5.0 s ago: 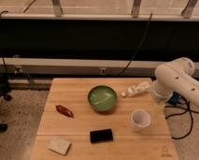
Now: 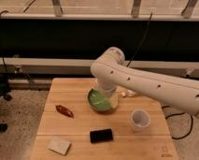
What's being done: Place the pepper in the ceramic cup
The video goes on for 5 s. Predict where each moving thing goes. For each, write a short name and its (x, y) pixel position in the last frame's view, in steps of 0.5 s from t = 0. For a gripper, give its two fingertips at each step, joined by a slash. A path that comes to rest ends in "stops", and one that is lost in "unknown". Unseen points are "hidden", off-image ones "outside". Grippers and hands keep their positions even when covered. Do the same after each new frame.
robot's right gripper: (113, 107)/(95, 92) (107, 107)/(87, 94) (99, 107)/(78, 96) (95, 108)/(73, 99) (89, 109)/(68, 102) (85, 109)/(64, 103) (83, 110)/(62, 104) (81, 110)/(60, 105) (80, 110)/(59, 107) (78, 111)/(57, 108) (77, 111)/(56, 109)

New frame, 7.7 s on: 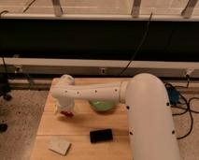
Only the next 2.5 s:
red pepper: (65, 111) (65, 111) (64, 112) (63, 113) (61, 113) (59, 112)
robot's right gripper: (77, 116)/(56, 116) (75, 114)/(55, 116) (73, 114)/(55, 116) (66, 116)/(60, 117) (62, 117)/(61, 117) (60, 113)/(59, 113)

